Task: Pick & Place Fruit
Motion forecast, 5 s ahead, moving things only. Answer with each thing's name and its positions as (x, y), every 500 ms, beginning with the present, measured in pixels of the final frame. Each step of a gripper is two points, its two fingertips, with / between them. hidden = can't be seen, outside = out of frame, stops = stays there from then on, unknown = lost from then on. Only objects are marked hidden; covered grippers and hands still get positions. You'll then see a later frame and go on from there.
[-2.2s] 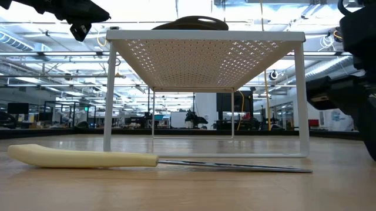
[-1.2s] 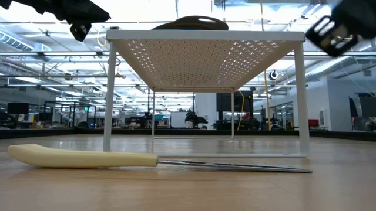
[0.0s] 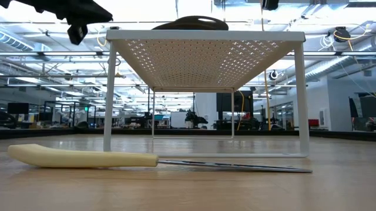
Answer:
red-orange fruit: hidden hidden hidden hidden (213, 9) (204, 21) hidden hidden hidden hidden hidden
robot's right gripper: outside outside outside outside outside/(210, 5) (197, 19)/(198, 25) (202, 27)/(204, 32) (203, 26)/(203, 31) (203, 25)/(203, 32) outside/(210, 4) outside

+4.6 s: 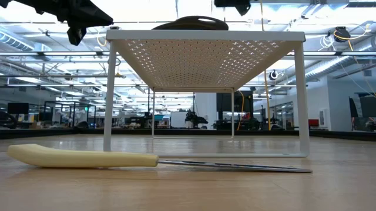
robot's left gripper: (113, 21)/(113, 19) (113, 14)/(113, 13) outside outside outside outside outside (70, 84)/(69, 84) (36, 77)/(35, 76) (17, 62)/(16, 62) (16, 107)/(16, 107)
robot's right gripper: (217, 0)/(217, 1) outside outside outside outside (285, 3)/(285, 3) outside stops

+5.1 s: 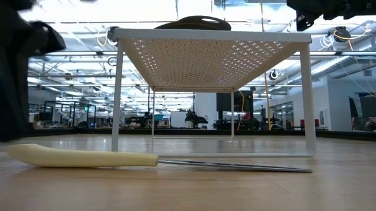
knife with cream handle: (157, 160) (157, 160) (157, 160) (157, 160) (157, 160) (159, 161) (162, 163) (143, 162) (113, 127) hidden hidden
white perforated metal rack: (212, 90) (212, 90) (212, 90) (212, 90) (212, 90) (214, 90) (218, 90) stops
robot's left gripper: (22, 126)/(22, 126) (52, 130)/(52, 130) (60, 127)/(56, 129) (96, 120)/(81, 127) (114, 130)/(100, 142) (111, 153)/(97, 169) (100, 166)/(92, 174) (95, 173)/(87, 178) (52, 131)/(44, 132) (86, 19)/(81, 10) outside

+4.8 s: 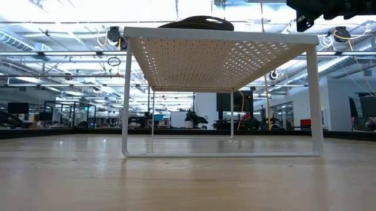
knife with cream handle: hidden hidden (222, 7) (217, 17) (210, 30) (210, 32) hidden hidden hidden hidden hidden
robot's left gripper: outside outside outside (194, 17)/(194, 14) (186, 35)/(187, 33) (187, 38)/(188, 36) (186, 37)/(188, 32) (176, 21)/(176, 16) outside outside (161, 19)/(162, 18)

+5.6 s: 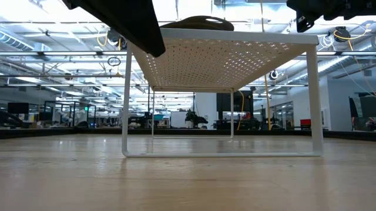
white perforated metal rack: (220, 90) (220, 90) (220, 90) (220, 90) (217, 90) (214, 91) (212, 91) (211, 91) (210, 92) stops
robot's left gripper: (155, 49)/(155, 49) (159, 49)/(159, 49) (148, 54)/(148, 54) (134, 59)/(135, 59) (127, 59)/(127, 59) (120, 62)/(120, 62) (110, 66)/(110, 66) (115, 64)/(115, 64) (138, 63)/(138, 64) (128, 66)/(128, 66) outside

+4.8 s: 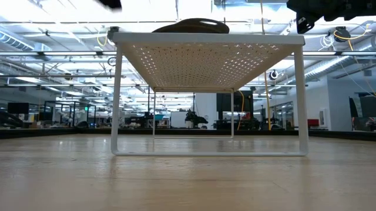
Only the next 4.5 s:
robot's left gripper: (117, 20)/(118, 20) outside outside outside outside outside (71, 4)/(71, 4) (72, 18)/(72, 18) (79, 30)/(79, 30) (83, 47)/(83, 47)
robot's right gripper: (289, 3)/(289, 3) (289, 3)/(289, 3) (289, 1)/(289, 1) (289, 1)/(289, 1) (289, 2)/(289, 2) (289, 3)/(289, 3) (291, 17)/(291, 17) (301, 8)/(301, 8) (299, 32)/(299, 32) (302, 57)/(302, 57)

